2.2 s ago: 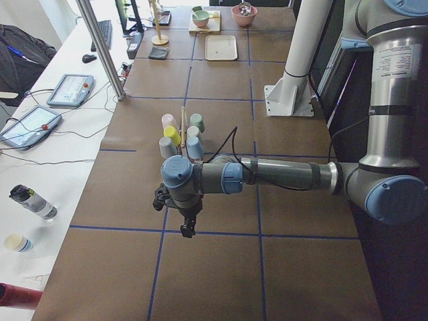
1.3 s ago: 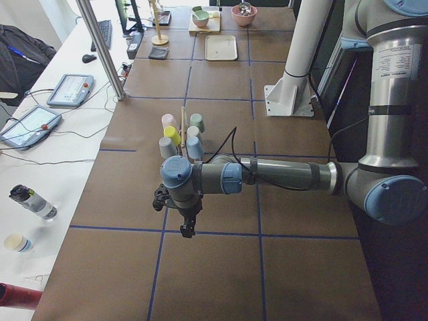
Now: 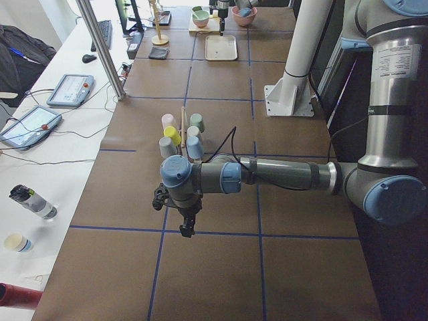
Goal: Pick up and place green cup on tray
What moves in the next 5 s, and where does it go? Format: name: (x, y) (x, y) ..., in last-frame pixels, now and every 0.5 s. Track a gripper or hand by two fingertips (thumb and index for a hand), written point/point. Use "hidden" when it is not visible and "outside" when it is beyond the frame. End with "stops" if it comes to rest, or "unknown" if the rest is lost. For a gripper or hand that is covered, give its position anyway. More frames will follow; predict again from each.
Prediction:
cream rectangular tray: (221, 47) (221, 47) (221, 47) (222, 48) (223, 49) (220, 49) (217, 53) (212, 65) (208, 77) (217, 95) (218, 97)
hand on the right: outside outside outside (26, 29)/(32, 30) (27, 44)/(33, 45) outside outside outside outside outside outside
robot's right gripper: (223, 37)/(222, 33) (224, 38)/(223, 35) (224, 39)/(224, 36) (224, 39)/(224, 38) (225, 38)/(225, 38) (226, 37)/(225, 37) (218, 39)/(218, 39) (212, 49)/(212, 49) (215, 64)/(215, 64) (222, 77)/(222, 77) (223, 80)/(223, 80)

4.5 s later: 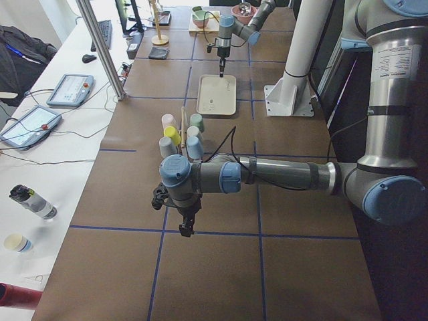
robot's left gripper: (192, 232)/(199, 209) (192, 232)/(199, 209) (192, 232)/(199, 209) (192, 232)/(199, 209) (191, 231)/(198, 208) (188, 232)/(196, 209) (180, 228)/(189, 206) (168, 221)/(180, 200) (161, 211)/(175, 191) (146, 169)/(166, 157) (160, 125)/(180, 120)
robot's right gripper: (222, 77)/(222, 77) (223, 80)/(223, 80) (223, 81)/(223, 78) (213, 67)/(215, 61) (204, 38)/(203, 30) (207, 14)/(203, 6) (219, 2)/outside (225, 1)/outside stops

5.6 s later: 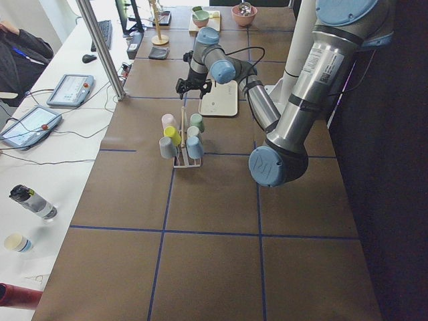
hand on the left: outside outside outside outside outside outside (13, 36)/(21, 41) (15, 32)/(23, 36) (18, 27)/(26, 30) (17, 25)/(25, 27) (14, 24)/(22, 27)
robot's left gripper: (182, 99)/(200, 99) (183, 96)/(200, 104) (184, 94)/(199, 105) (193, 97)/(204, 108) (197, 103)/(208, 113) (195, 106)/(207, 117) (193, 111)/(205, 121) (193, 116)/(204, 126) (192, 119)/(203, 129) (192, 121)/(203, 132) (191, 124)/(203, 134)

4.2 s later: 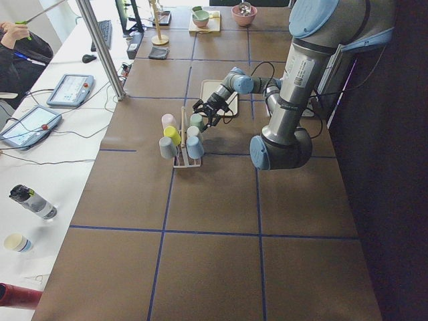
green cup: (197, 123) (197, 123) (197, 123) (196, 121) (196, 118) (196, 112) (197, 104) (202, 95) (207, 88) (207, 84) (208, 80)
hand on the left: (19, 25)/(27, 27) (16, 25)/(24, 27) (11, 26)/(19, 30) (5, 34)/(10, 38) outside outside outside outside outside outside outside
hand on the right: (5, 30)/(1, 26) outside outside (22, 23)/(23, 19) outside outside (3, 15)/(0, 11) (6, 23)/(3, 19) (10, 30)/(5, 28) stops
robot's left gripper: (192, 120)/(203, 130) (192, 122)/(203, 133) (191, 124)/(202, 135) (190, 123)/(200, 133) (189, 119)/(197, 127) (189, 115)/(197, 124) (192, 104)/(200, 114) (195, 95)/(204, 105) (199, 87)/(209, 94) (198, 80)/(207, 83) (199, 76)/(207, 76)

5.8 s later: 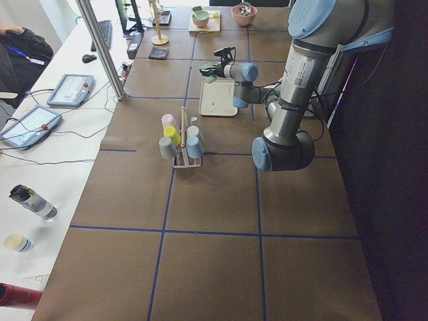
green cup: (209, 73) (208, 80) (207, 86) (209, 87) (210, 88) (210, 89) (211, 90) (211, 90) (211, 90) (210, 89) (207, 84)
robot's left gripper: (200, 71)/(209, 67) (200, 77)/(209, 74) (200, 84)/(208, 81) (201, 84)/(211, 81) (202, 85)/(213, 82) (203, 87)/(213, 84) (203, 87)/(214, 84) (204, 88)/(215, 85) stops

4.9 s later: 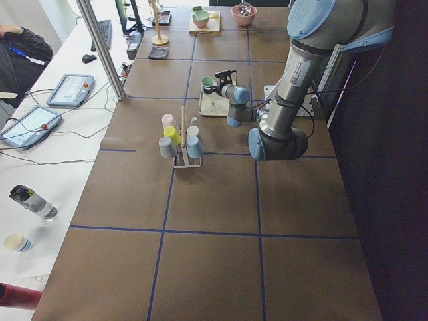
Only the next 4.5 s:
robot's left gripper: (205, 87)/(217, 84) (206, 87)/(218, 83) (207, 86)/(218, 83) (206, 83)/(218, 80) (201, 84)/(214, 81) (195, 84)/(210, 81) (189, 83)/(205, 80) (172, 103)/(191, 103) (156, 140)/(178, 139) (161, 204)/(179, 187)

